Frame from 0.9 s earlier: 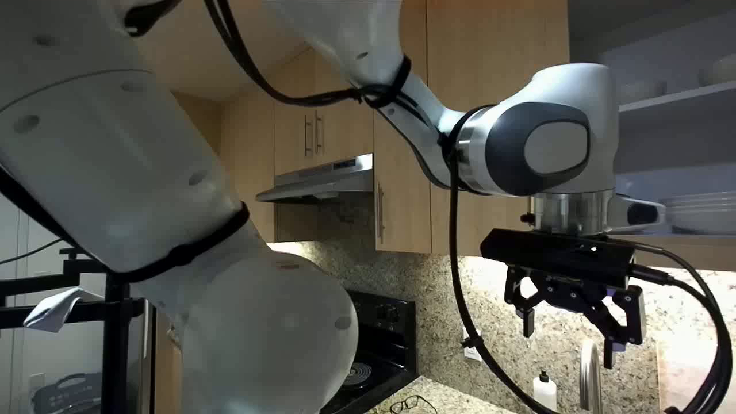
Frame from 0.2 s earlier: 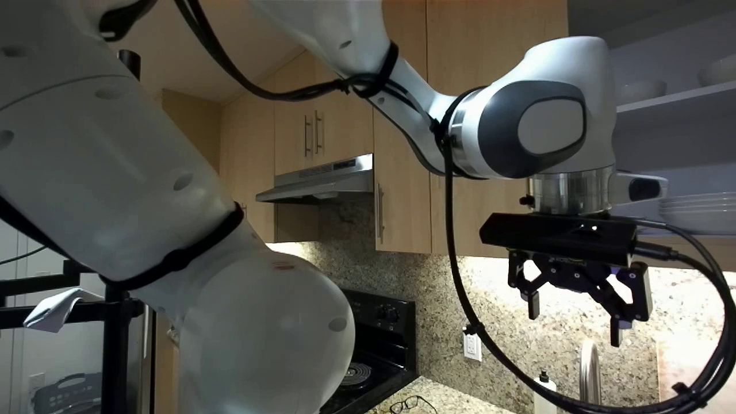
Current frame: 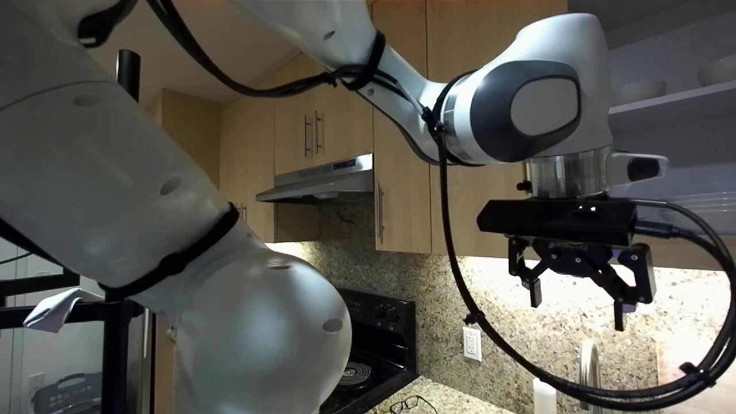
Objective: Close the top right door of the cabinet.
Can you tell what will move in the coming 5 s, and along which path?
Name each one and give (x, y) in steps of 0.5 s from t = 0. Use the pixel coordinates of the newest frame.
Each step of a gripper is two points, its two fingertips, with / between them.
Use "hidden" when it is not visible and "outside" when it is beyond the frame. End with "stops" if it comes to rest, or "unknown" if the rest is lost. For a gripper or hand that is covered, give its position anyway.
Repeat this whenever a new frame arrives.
gripper: (617, 327)/(540, 307) (665, 262)/(571, 259) (710, 164)/(640, 180) outside outside outside outside outside outside outside (665, 77)/(661, 78)

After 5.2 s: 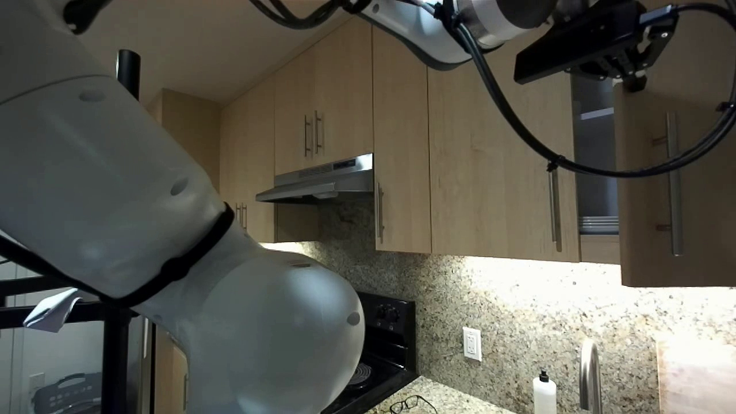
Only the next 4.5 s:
wooden cabinet door with metal handle: (685, 139) (670, 136) (660, 133) stops
gripper: (640, 87)/(637, 87) (604, 98)/(601, 99) (595, 113)/(593, 114) (578, 118)/(576, 119) (581, 138)/(579, 138) (590, 216)/(587, 216) (610, 281)/(606, 281) (575, 247)/(572, 247) (536, 229)/(532, 229) (535, 215)/(518, 216)

